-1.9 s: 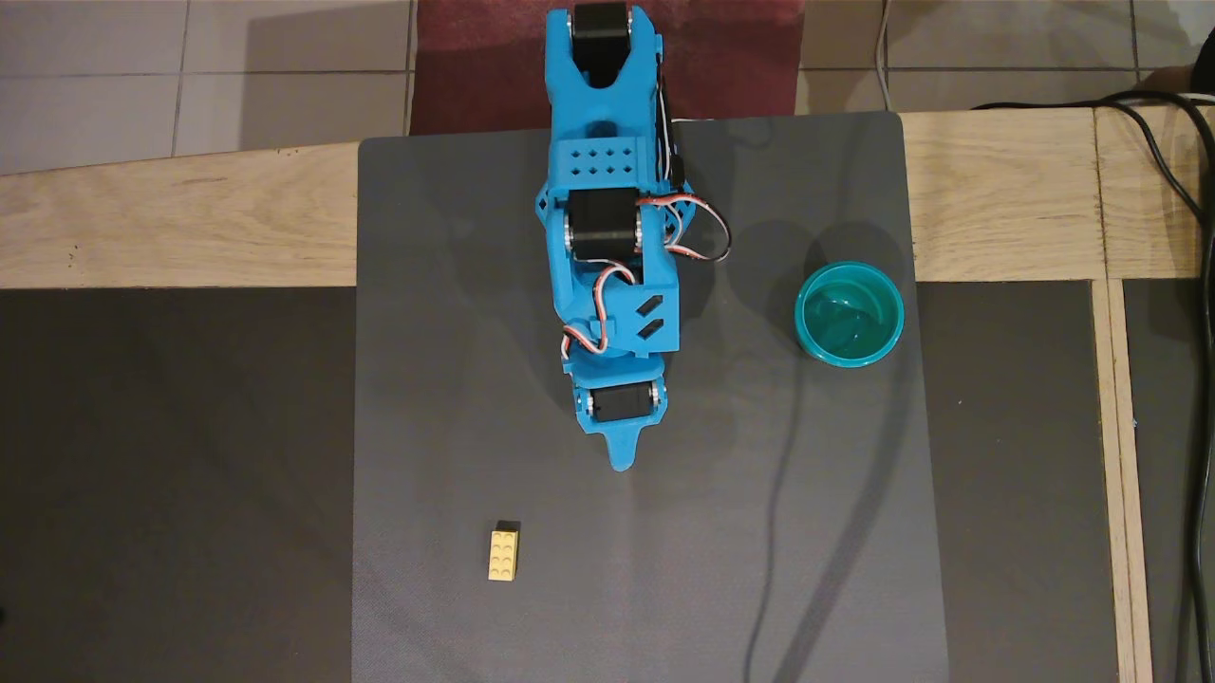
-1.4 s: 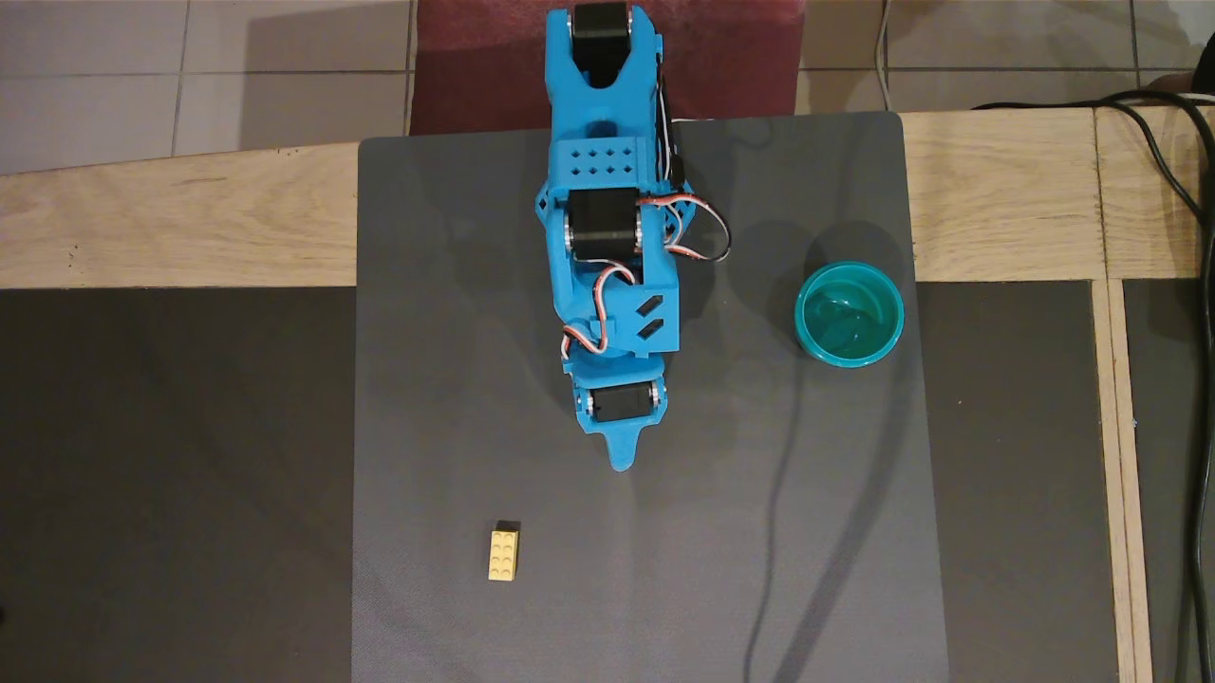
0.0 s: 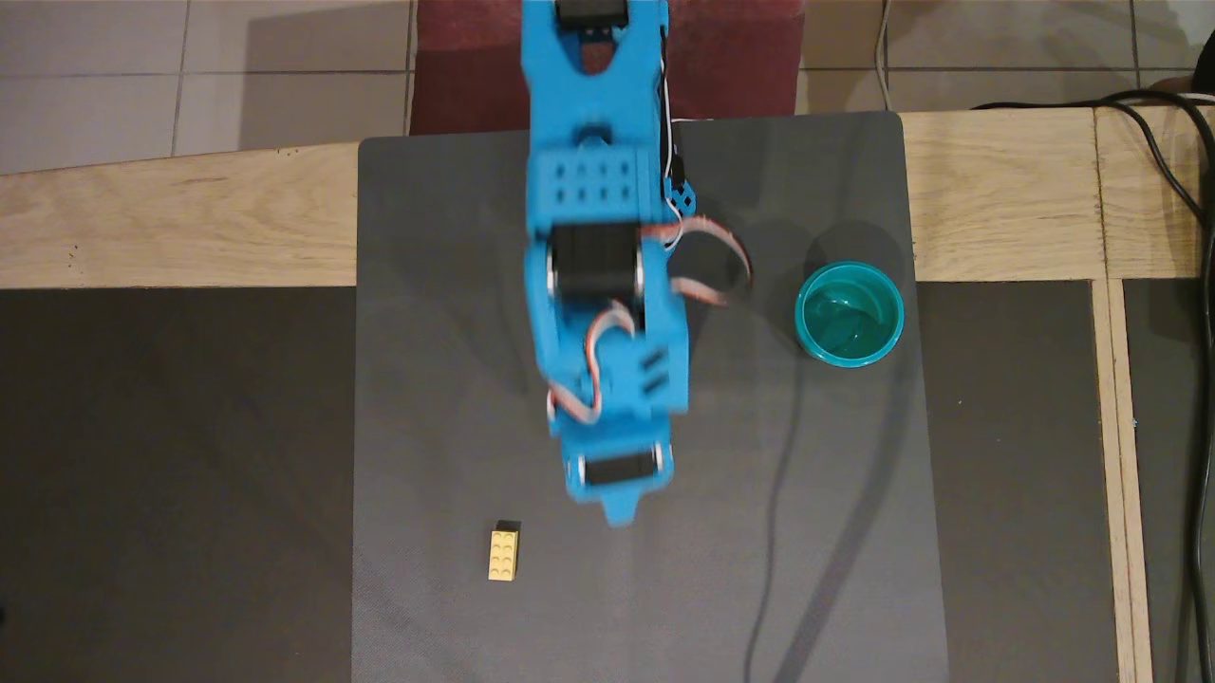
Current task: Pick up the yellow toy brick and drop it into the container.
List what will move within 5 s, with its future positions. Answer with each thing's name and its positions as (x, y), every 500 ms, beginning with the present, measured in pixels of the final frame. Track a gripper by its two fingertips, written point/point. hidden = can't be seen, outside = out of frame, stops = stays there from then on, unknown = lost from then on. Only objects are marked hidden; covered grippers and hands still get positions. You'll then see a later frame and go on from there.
blue robot gripper: (621, 524)/(619, 508) (609, 569)/(602, 558) (560, 575)/(547, 567) (516, 516)/(486, 508) (526, 520)/(485, 511) (535, 523)/(483, 514) (540, 529)/(483, 520) (538, 539)/(484, 529) (534, 543)/(484, 533) stops

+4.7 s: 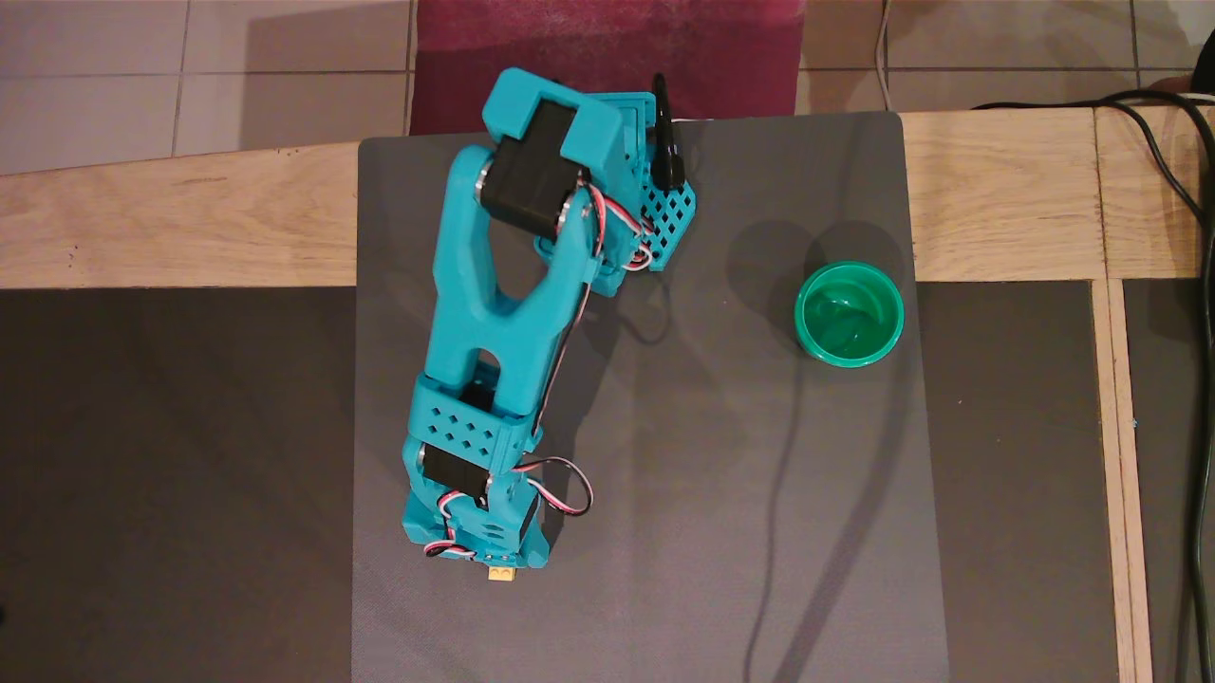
yellow toy brick: (503, 554) (503, 554) (503, 554) hidden hidden hidden (896, 301) (849, 298) (849, 312) (837, 328) hidden
blue robot gripper: (528, 543)/(482, 533) (523, 545)/(486, 538) (519, 548)/(489, 543) (540, 548)/(510, 542) (667, 489)/(664, 486) (835, 387)/(870, 389) (877, 295)/(912, 290) (834, 293)/(865, 290) (834, 302)/(868, 298) (815, 326)/(859, 317) (744, 425)/(766, 408)

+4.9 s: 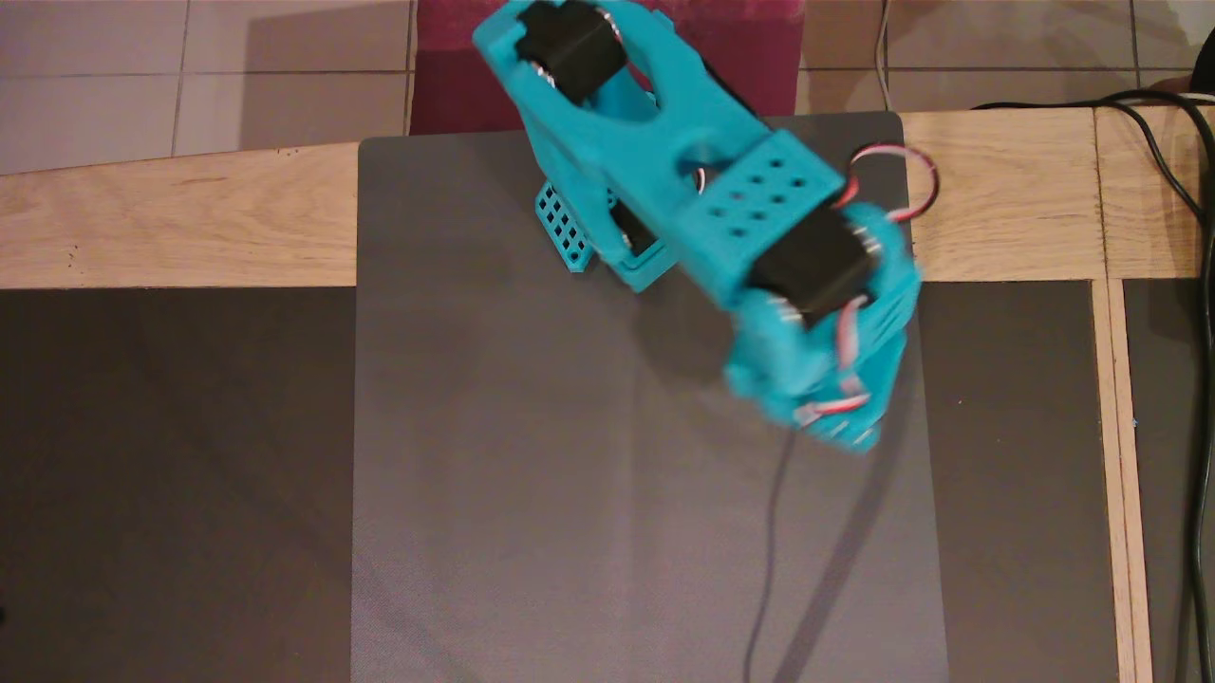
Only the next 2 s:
blue robot gripper: (795, 408)/(822, 393) (537, 491)/(543, 467) (583, 475)/(584, 460) (607, 495)/(607, 481) (609, 490)/(609, 476)

